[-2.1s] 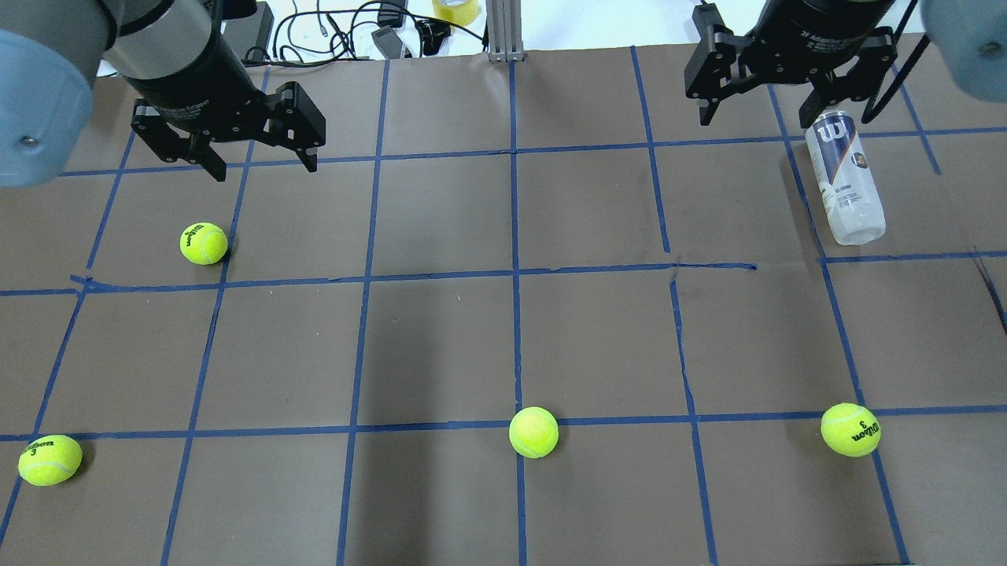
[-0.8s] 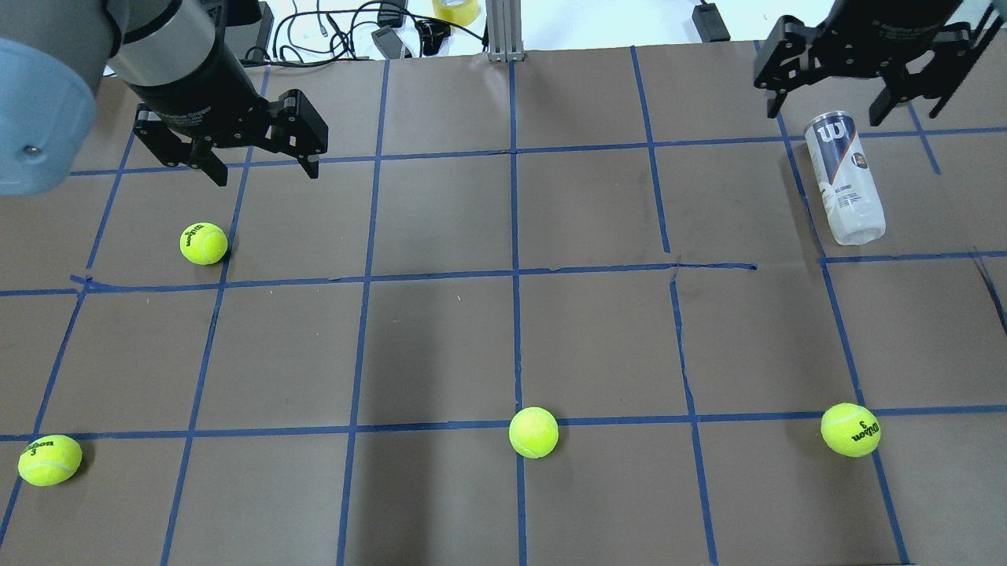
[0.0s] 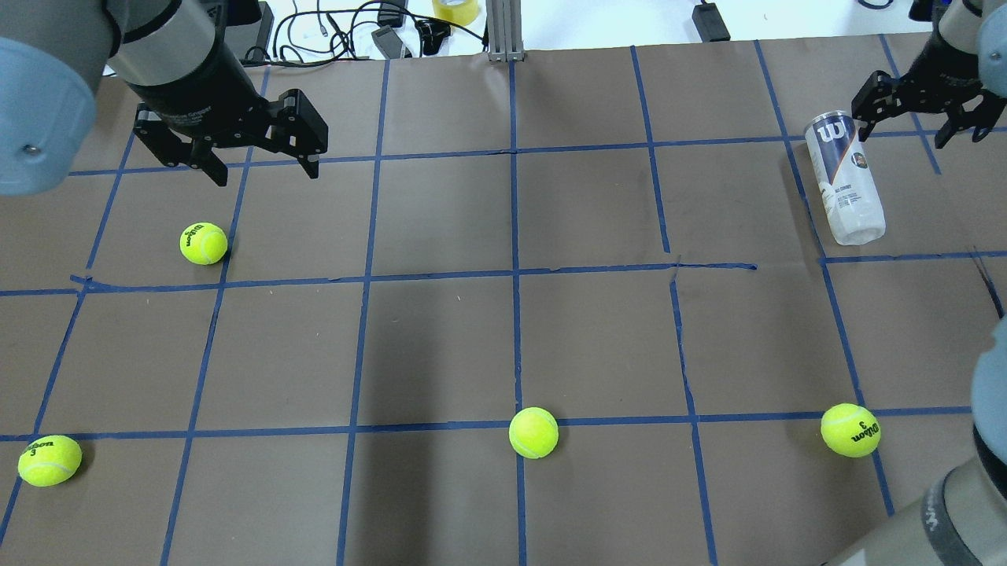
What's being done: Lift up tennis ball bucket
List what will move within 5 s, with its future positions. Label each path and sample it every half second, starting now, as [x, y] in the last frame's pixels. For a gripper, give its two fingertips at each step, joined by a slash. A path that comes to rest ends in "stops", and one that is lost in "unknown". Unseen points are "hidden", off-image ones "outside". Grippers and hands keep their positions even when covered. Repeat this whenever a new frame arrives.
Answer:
white and navy tennis ball can: [845, 178] [845, 178] [843, 179] [842, 179] [842, 179] [842, 179] [840, 174] [760, 151] [681, 153] [562, 186] [509, 215]
robot's right gripper: [866, 135]/[937, 141] [843, 145]/[905, 153] [820, 161]/[876, 170] [812, 168]/[866, 174] [806, 174]/[859, 177] [809, 180]/[852, 179] [803, 173]/[845, 169] [729, 156]/[768, 145] [624, 163]/[660, 146] [539, 203]/[568, 177] [479, 244]/[498, 207]

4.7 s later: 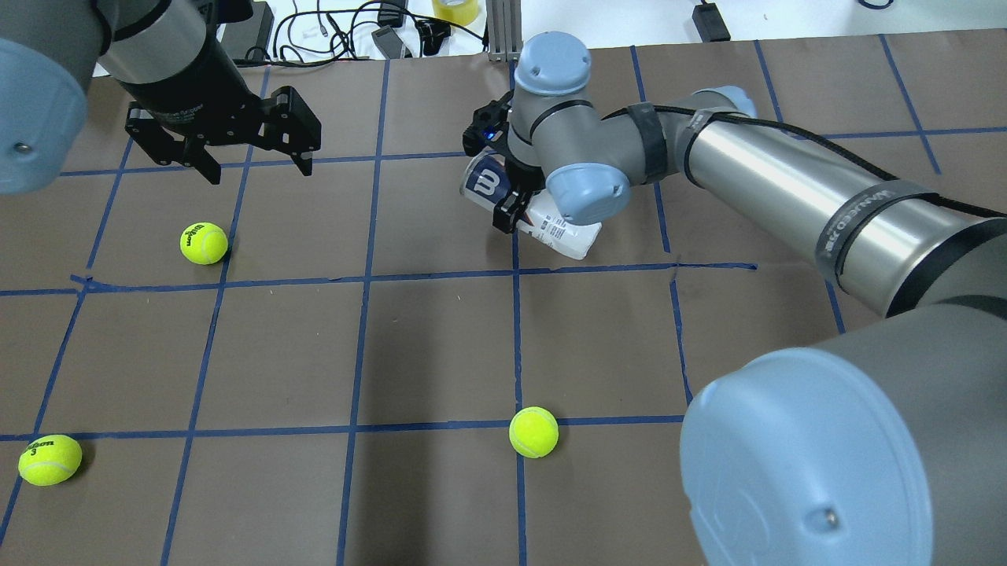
white and navy tennis ball can: [530, 206] [493, 222] [470, 241] [451, 252] [444, 266] [444, 282] [444, 293] [444, 287] stops
robot's left gripper: [221, 177]/[305, 168] [220, 177]/[303, 168] [220, 177]/[303, 168] [221, 177]/[304, 168] [220, 177]/[304, 168] [222, 177]/[305, 168] [222, 177]/[306, 168] [222, 177]/[305, 168] [222, 177]/[305, 168] [234, 172]/[314, 163] [271, 210]/[333, 203]
robot's right gripper: [512, 225]/[536, 194] [471, 245]/[486, 206] [458, 256]/[470, 214] [431, 269]/[445, 219] [422, 281]/[437, 231] [434, 247]/[453, 196] [501, 204]/[530, 156] [604, 155]/[649, 117] [644, 135]/[706, 108] [661, 121]/[730, 104] [679, 128]/[757, 124]

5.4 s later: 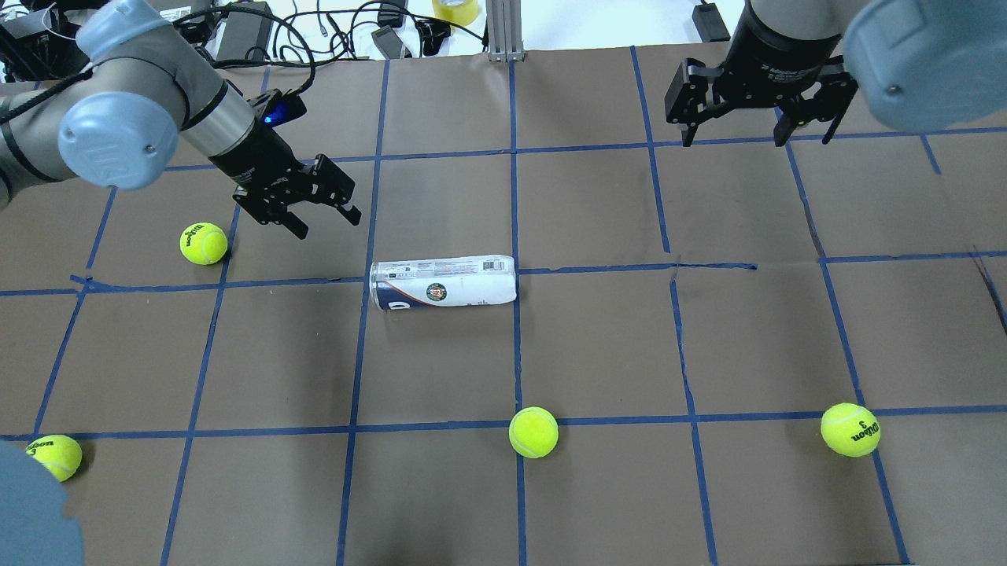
white and navy tennis ball can: [444, 281] [444, 281] [444, 281] [444, 281] [441, 257] [431, 206] [404, 189] [393, 185] [402, 182] stops
robot's left gripper: [317, 236]/[364, 221] [350, 263]/[389, 245] [371, 277]/[404, 259] [392, 274]/[400, 269] [401, 233]/[401, 233] [419, 162]/[419, 162] [399, 156]/[399, 156] [404, 150]/[404, 150] [415, 154]/[415, 154] [404, 157]/[434, 150] [378, 119]/[445, 104]
robot's right gripper: [691, 142]/[777, 143] [671, 147]/[755, 151] [667, 152]/[750, 155] [668, 157]/[751, 159] [669, 157]/[751, 159] [669, 157]/[751, 159] [670, 156]/[753, 158] [671, 156]/[753, 158] [671, 156]/[755, 158] [696, 153]/[783, 152] [696, 154]/[783, 153]

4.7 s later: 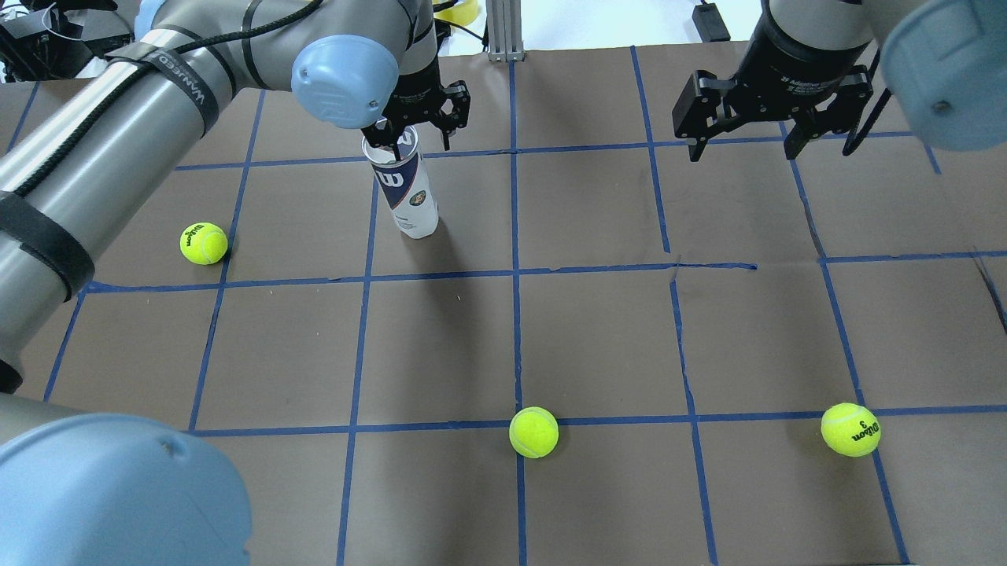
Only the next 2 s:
robot's left gripper: [391, 147]/[443, 134] [368, 102]/[441, 88] [324, 168]/[405, 163] [227, 152]/[312, 156] [227, 150]/[311, 153]

